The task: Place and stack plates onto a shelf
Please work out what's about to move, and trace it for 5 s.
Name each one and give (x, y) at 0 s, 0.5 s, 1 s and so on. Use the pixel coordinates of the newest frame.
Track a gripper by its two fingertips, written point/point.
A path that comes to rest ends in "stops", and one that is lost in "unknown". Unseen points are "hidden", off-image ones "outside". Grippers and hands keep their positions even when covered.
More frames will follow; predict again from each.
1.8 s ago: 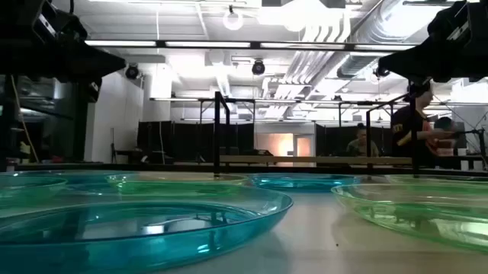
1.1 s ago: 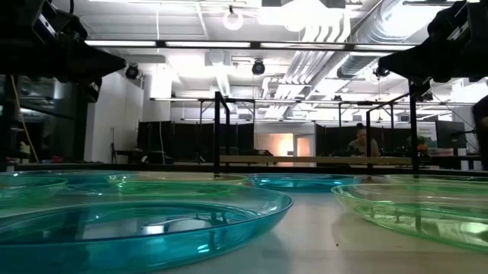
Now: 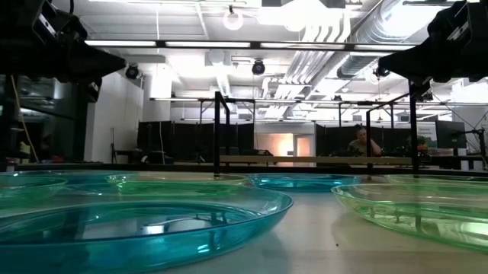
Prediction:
robot's left gripper: (125, 65)/(125, 65) (125, 65)/(125, 65) (125, 65)/(125, 65) (125, 65)/(125, 65) (125, 65)/(125, 65) (125, 65)/(125, 65) (126, 52)/(126, 52) (111, 25)/(111, 24) (155, 42)/(155, 42) (147, 104)/(152, 96) (131, 154)/(123, 147)

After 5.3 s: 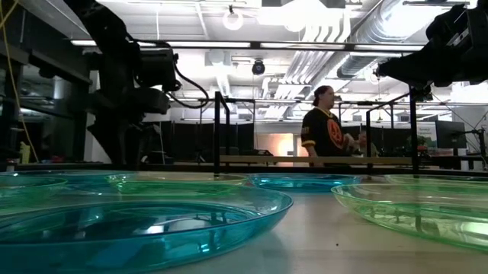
translucent blue plate: (70, 180) (70, 180) (76, 174) (105, 156) (147, 132) (261, 35) (309, 59) (285, 129) (277, 131) (279, 138) (287, 151)
translucent blue plate: (305, 183) (305, 183) (305, 183) (311, 182) (322, 182) stops
translucent green plate: (178, 185) (178, 185) (178, 185) (191, 186) (213, 186) stops
translucent blue plate: (122, 228) (122, 228) (122, 228) (128, 228) (137, 230) stops
wooden shelf with black metal frame: (315, 140) (315, 140) (315, 140) (315, 140) (315, 140) (315, 140) (315, 140) (316, 140) (319, 140) (322, 140) (326, 140)
robot's left gripper: (134, 170)/(123, 168) (123, 184)/(111, 182) (116, 183)/(115, 182) (150, 154)/(150, 154) (157, 113)/(157, 113) (230, 47)/(230, 47) (265, 87)/(265, 87) (257, 147)/(257, 147) (256, 141)/(256, 141) (253, 142)/(254, 141) (256, 144)/(259, 137)

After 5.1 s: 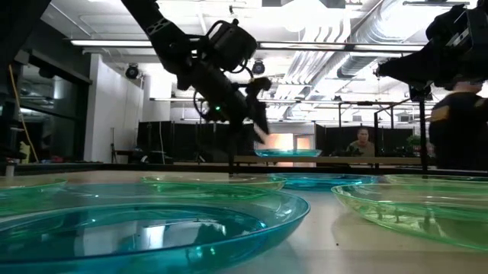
translucent blue plate: (288, 153) (300, 153) (305, 153) (305, 153) (305, 153) (305, 153) (304, 153) (301, 153) (298, 153) (287, 153) (287, 153)
wooden shelf with black metal frame: (327, 140) (340, 140) (345, 140) (345, 140) (345, 140) (345, 140) (344, 140) (340, 140) (336, 140) (326, 140) (326, 140)
robot's left gripper: (266, 141)/(270, 133) (300, 119)/(304, 110) (320, 56)/(322, 47) outside outside outside outside outside outside outside outside
robot's right gripper: (379, 71)/(379, 71) (379, 71)/(379, 71) (379, 71)/(379, 71) (379, 70)/(379, 70) outside (419, 27)/(419, 27) (421, 63)/(421, 63) (445, 99)/(445, 99) (424, 104)/(424, 104) (408, 81)/(408, 81) (340, 78)/(340, 78)

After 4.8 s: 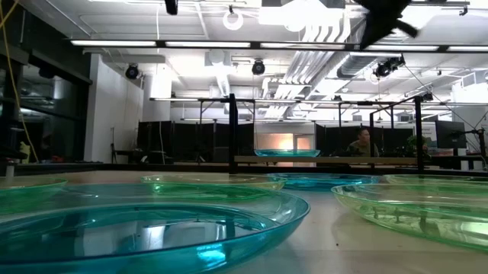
translucent blue plate: (287, 153) (287, 153) (287, 153) (284, 153) (284, 153) (284, 153) (284, 153) (284, 153) (280, 153) (272, 153) (272, 153)
robot's right gripper: (356, 50)/(356, 50) (337, 128)/(337, 128) (327, 150)/(327, 150) (317, 149)/(317, 149) (314, 139)/(314, 139) (325, 147)/(325, 147) (319, 148)/(319, 148) (318, 147)/(318, 147) (315, 151)/(315, 151) (306, 149)/(306, 149) (301, 142)/(301, 142)

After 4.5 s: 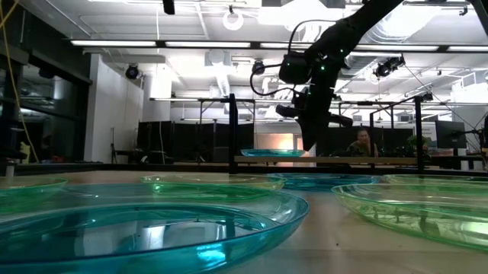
translucent green plate: (442, 182) (442, 182) (442, 182) (442, 182) (442, 182) (442, 182) (442, 182) (442, 182) (435, 182) (396, 154) (362, 119)
translucent blue plate: (322, 182) (322, 182) (322, 182) (322, 182) (322, 182) (322, 182) (322, 182) (322, 182) (322, 182) (303, 180) (272, 180)
translucent green plate: (213, 186) (213, 186) (213, 186) (213, 186) (213, 186) (213, 186) (213, 186) (213, 186) (213, 186) (204, 186) (190, 186)
robot's right gripper: (306, 149)/(306, 149) (301, 142)/(301, 142) (334, 94)/(334, 94) (346, 70)/(346, 70) (353, 72)/(354, 76) (415, 108)/(421, 127) outside outside outside (433, 125)/(433, 125) (398, 110)/(398, 110)

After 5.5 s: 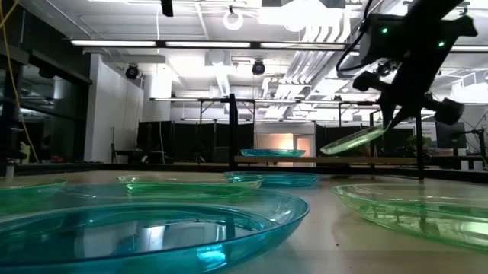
translucent green plate: (354, 140) (354, 146) (354, 154) stops
translucent blue plate: (272, 180) (272, 180) (272, 180) (272, 180) (272, 180) (272, 180) (272, 180) (273, 178) (274, 171) (329, 114) (285, 115)
robot's right gripper: (385, 128)/(385, 128) (387, 130)/(387, 131) (374, 133)/(389, 139) (353, 116)/(369, 125) (344, 86)/(356, 102) (341, 87)/(355, 103) (319, 155)/(338, 167) (302, 180)/(318, 190) (317, 158)/(317, 158) (360, 104)/(360, 104) (317, 117)/(317, 117)

